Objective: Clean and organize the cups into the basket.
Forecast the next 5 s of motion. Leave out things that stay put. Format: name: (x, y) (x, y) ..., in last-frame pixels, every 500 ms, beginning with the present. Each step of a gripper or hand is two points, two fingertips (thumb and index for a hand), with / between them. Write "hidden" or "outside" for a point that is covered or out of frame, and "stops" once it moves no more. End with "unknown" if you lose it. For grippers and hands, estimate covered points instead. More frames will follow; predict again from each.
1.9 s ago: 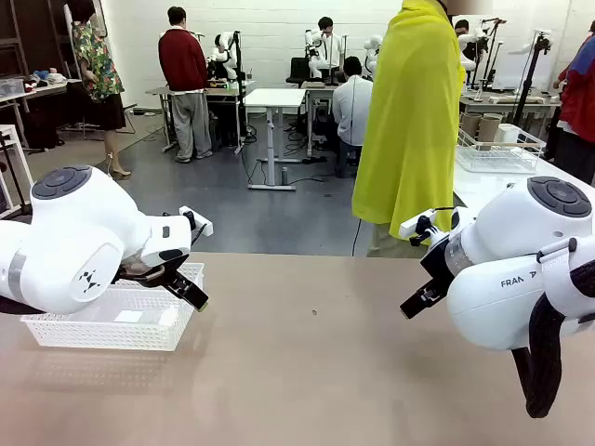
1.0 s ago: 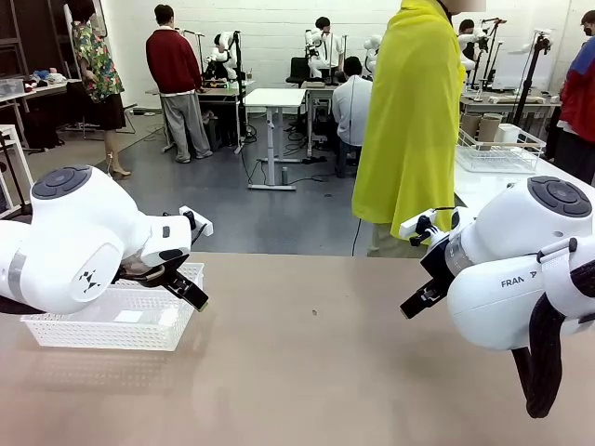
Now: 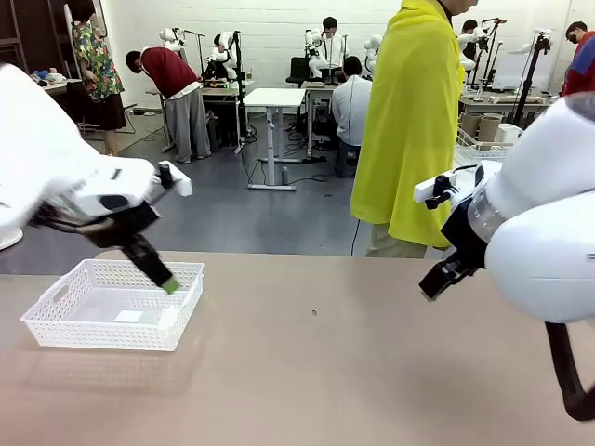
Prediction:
brown cup: (488, 132) hidden hidden hidden hidden hidden hidden (483, 95) (484, 95) hidden hidden
blue cloth: hidden hidden hidden (537, 183) (520, 145) (507, 120) (504, 121) (501, 122) (498, 121) (500, 128) (502, 128)
hand on the left: outside outside outside (542, 160)/(550, 164) (521, 115)/(530, 122) (505, 88)/(513, 97) (500, 91)/(509, 100) (496, 94)/(505, 104) (497, 88)/(504, 95) (493, 93)/(499, 100) outside
hand on the right: outside outside outside (493, 115)/(500, 124) outside outside outside (480, 83)/(492, 79) outside outside outside
robot's left gripper: (173, 288)/(151, 260) (119, 283)/(100, 247) (129, 281)/(111, 255) (60, 244)/(66, 264) outside outside outside stops
robot's right gripper: (469, 273)/(430, 296) (509, 286)/(462, 321) (497, 286)/(452, 308) (545, 276)/(528, 252) outside outside outside stops

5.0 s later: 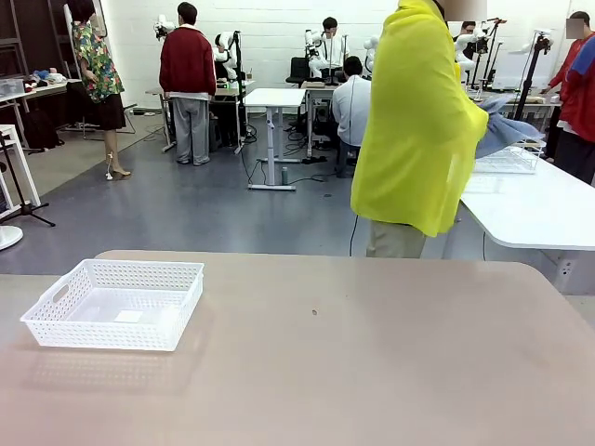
brown cup: hidden hidden (487, 111) (490, 119) (543, 185) (458, 284) (436, 308) (430, 312) (425, 316) stops
blue cloth: (502, 128) (493, 130) (487, 151) (488, 153) (482, 163) (485, 169) (482, 164) (478, 157) (471, 151) (460, 148) (464, 147)
hand on the left: outside (498, 104)/(505, 111) (498, 111)/(507, 118) (500, 113)/(512, 118) (539, 172)/(562, 186) (465, 246)/(444, 274) (461, 228)/(442, 251) (474, 186)/(470, 201) (480, 149)/(488, 156) (466, 127)/(476, 136) (472, 114)/(484, 122)
hand on the right: outside outside outside (482, 102)/(491, 98) (496, 111)/(507, 125) (506, 118)/(514, 132) (500, 116)/(508, 129) (491, 111)/(500, 122) (480, 106)/(489, 116) (468, 104)/(476, 113) (472, 102)/(480, 110)
robot's left gripper: outside outside outside outside outside outside outside outside outside (3, 228)/outside (7, 230)/outside
robot's right gripper: outside outside outside outside outside outside outside outside outside outside (584, 307)/outside

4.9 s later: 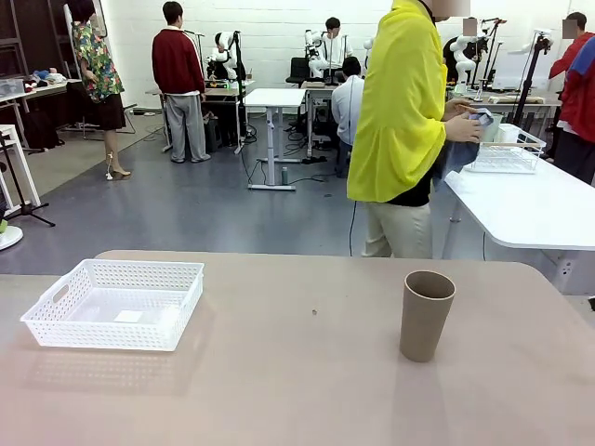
blue cloth: (461, 147) (474, 148) (481, 146) (484, 143) (491, 133) (500, 117) (497, 116) (492, 118) (487, 120) (486, 117) (489, 120)
hand on the left: (470, 113)/(482, 123) (484, 114)/(492, 121) (488, 114)/(494, 116) (487, 112)/(494, 112) (484, 103)/(491, 102) (479, 90)/(485, 87) (477, 89)/(484, 86) (476, 92)/(482, 89) (474, 93)/(481, 90) (473, 91)/(480, 88) (479, 92)/(486, 89)
robot's left gripper: (4, 228)/outside (27, 242)/outside (60, 246)/(17, 238) (73, 256)/(31, 250) (72, 256)/(30, 249) (72, 256)/(30, 249) (68, 269)/(27, 261) (76, 277)/(39, 267) (77, 281)/(41, 270) (80, 289)/(44, 277) (82, 295)/(47, 283)
robot's right gripper: (593, 307)/outside (555, 312)/(567, 342) (538, 319)/(547, 348) (500, 321)/(512, 353) (471, 322)/(485, 355) (472, 322)/(486, 355) (466, 319)/(481, 352) (454, 311)/(466, 339) (435, 315)/(447, 343) (429, 314)/(442, 343) (414, 302)/(423, 329)

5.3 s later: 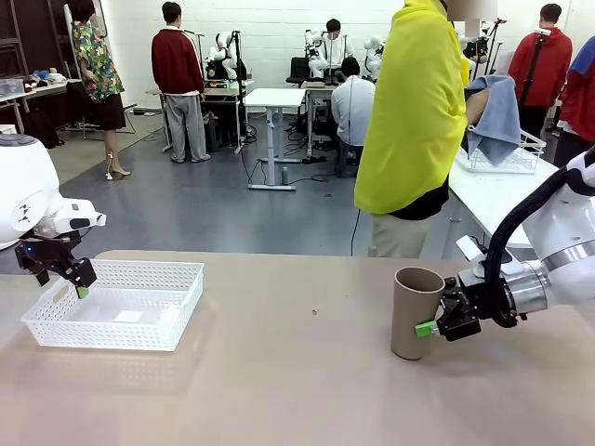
white plastic basket: (118, 307) (118, 307) (118, 307) (118, 307) (120, 308) (118, 308) (118, 310) (143, 312) (182, 310) (221, 314) (256, 316)
brown cup: (416, 313) (415, 313) (415, 313) (413, 311) (413, 311) (413, 311) (416, 309) (441, 279) (475, 239) (488, 219) (489, 216)
hand on the left: (482, 92)/(489, 89) (481, 97)/(487, 94) (480, 94)/(486, 92) (480, 98)/(486, 97) (480, 98)/(486, 95) (479, 94)/(485, 92) (477, 97)/(483, 94) (481, 95)/(488, 92) (486, 98)/(494, 96) (489, 98)/(497, 96) (492, 98)/(501, 97)
robot's left gripper: (82, 295)/(47, 283) (85, 290)/(51, 279) (95, 287)/(61, 276) (89, 285)/(82, 283) (86, 284)/(85, 284) (86, 283)/(84, 282) (84, 286)/(82, 285) (98, 285)/(95, 285) (127, 285)/(124, 285) (165, 282)/(163, 281) (197, 278)/(195, 277)
robot's right gripper: (409, 304)/(417, 331) (408, 305)/(416, 332) (408, 305)/(416, 332) (405, 319)/(405, 321) (406, 314)/(409, 326) (405, 312)/(410, 328) (409, 306)/(415, 329) (434, 276)/(439, 300) (465, 240)/(468, 263) (483, 213)/(485, 235) (481, 218)/(483, 240)

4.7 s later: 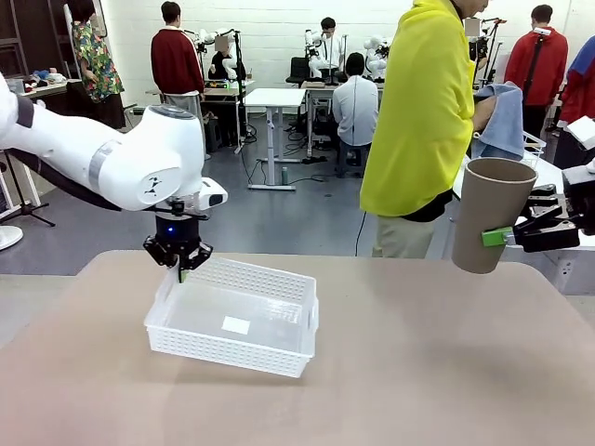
white plastic basket: (235, 316) (271, 317) (285, 313) (294, 311) stops
brown cup: (490, 215) (489, 217) (489, 217) (472, 222) (430, 234) (366, 251) (333, 273) (320, 297) (312, 311) (313, 314) (318, 323)
hand on the left: (490, 98)/(497, 97) (494, 98)/(503, 97) (495, 98)/(506, 98) (497, 95)/(509, 97) (499, 89)/(509, 93) outside outside outside outside outside outside
robot's left gripper: (179, 279)/(176, 279) (211, 280)/(209, 280) (231, 280)/(229, 279) stops
robot's right gripper: (482, 215)/(484, 237) (481, 218)/(483, 240) (481, 218)/(483, 240) (481, 218)/(483, 240) (427, 233)/(430, 257) (366, 245)/(363, 267) (342, 270)/(341, 292) (325, 298)/(327, 321) (317, 303)/(318, 326) (319, 302)/(320, 328) (314, 291)/(315, 317)

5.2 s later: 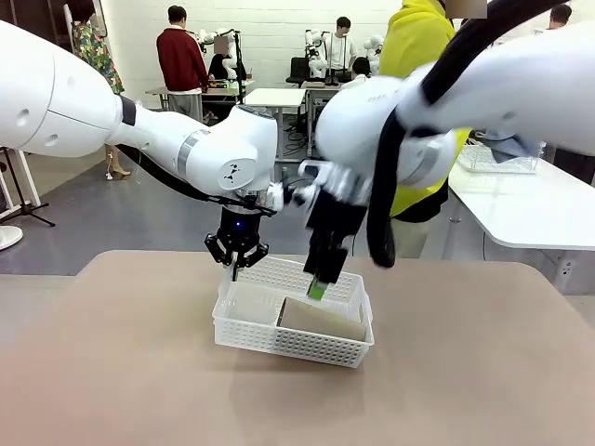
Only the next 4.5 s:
brown cup: hidden (483, 113) (496, 115) (503, 134) (500, 174) (452, 302) (454, 310) (456, 317) stops
blue cloth: (504, 130) (490, 144) (498, 155) (492, 158) (488, 160) (494, 163) (492, 157) (489, 151) (480, 147) (470, 145)
hand on the left: outside (502, 102)/(511, 110) (509, 102)/(519, 114) (511, 119)/(525, 128) (504, 153)/(515, 165) (458, 259)/(437, 295) (477, 205)/(469, 230) (496, 151)/(500, 165) (491, 129)/(498, 141) (480, 114)/(487, 127)
hand on the right: outside outside outside outside (505, 97)/(514, 116) (516, 105)/(519, 122) (507, 102)/(511, 117) (497, 99)/(503, 112) (489, 99)/(495, 110) (481, 99)/(487, 108)
robot's right gripper: (310, 267)/(315, 291) (454, 215)/(482, 245) (553, 234)/(574, 268) (578, 261)/outside (579, 261)/outside (578, 261)/outside (579, 261)/outside (578, 262)/outside (529, 289)/(541, 321) (490, 308)/(501, 339)

